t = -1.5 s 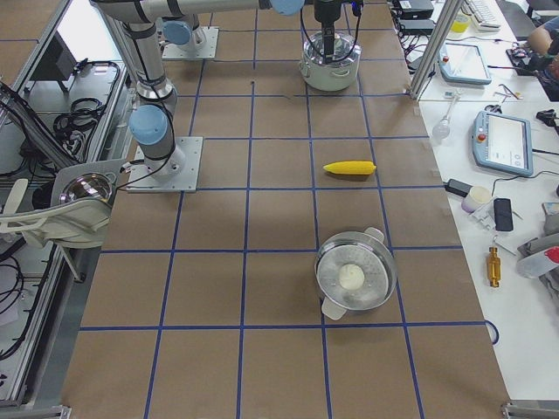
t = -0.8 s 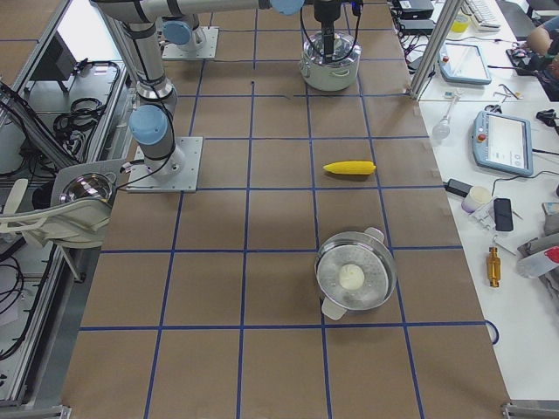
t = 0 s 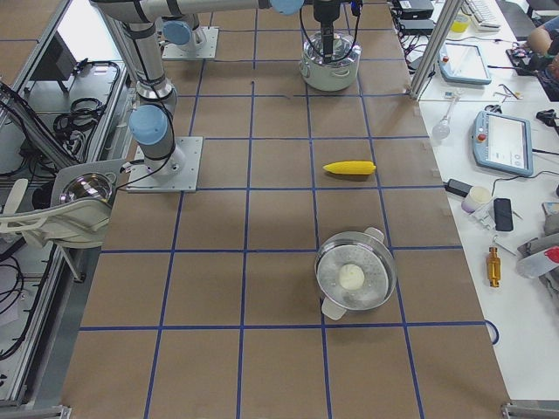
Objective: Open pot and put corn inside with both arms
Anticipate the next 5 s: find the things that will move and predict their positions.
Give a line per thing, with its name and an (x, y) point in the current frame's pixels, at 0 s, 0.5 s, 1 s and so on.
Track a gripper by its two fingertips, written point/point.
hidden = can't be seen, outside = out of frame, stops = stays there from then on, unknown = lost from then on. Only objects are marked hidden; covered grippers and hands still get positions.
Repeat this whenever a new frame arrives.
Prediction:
yellow corn cob: (350, 168) (350, 168) (350, 168) (350, 168) (350, 168) (350, 168) (350, 168) (350, 168) (351, 167) (357, 159) (362, 143)
glass pot lid: (331, 47) (331, 47) (331, 47) (331, 47) hidden hidden hidden (331, 47) (331, 47) (332, 45) (333, 36)
right gripper: (328, 62)/(328, 55) (328, 62)/(328, 55) (329, 62)/(329, 55) (329, 62)/(329, 55) (349, 105)/(349, 97) (361, 141)/(361, 132) (357, 157)/(357, 147) (353, 173)/(353, 162) (353, 174)/(353, 164) (359, 164)/(359, 155) (363, 148)/(363, 139)

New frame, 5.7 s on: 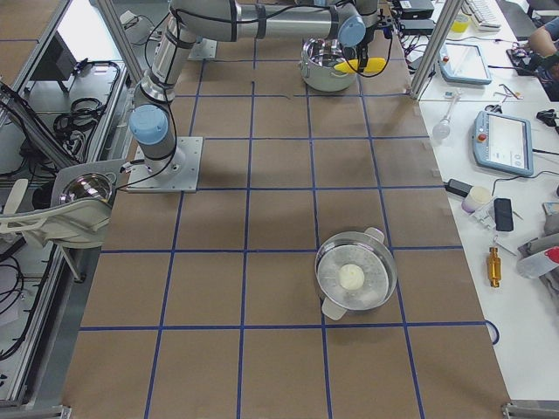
yellow corn cob: (361, 65) (345, 51) (335, 44) (333, 51) (331, 58) stops
left gripper: (333, 13)/(333, 10) (319, 12)/(319, 9) (310, 13)/(310, 9) (309, 18)/(309, 14) (308, 22)/(308, 19) stops
right gripper: (362, 71)/(362, 63) (346, 56)/(346, 49) (336, 46)/(336, 39) (335, 47)/(335, 39) (334, 47)/(334, 39) (327, 53)/(327, 45) (320, 60)/(320, 52) (313, 66)/(313, 58) stops

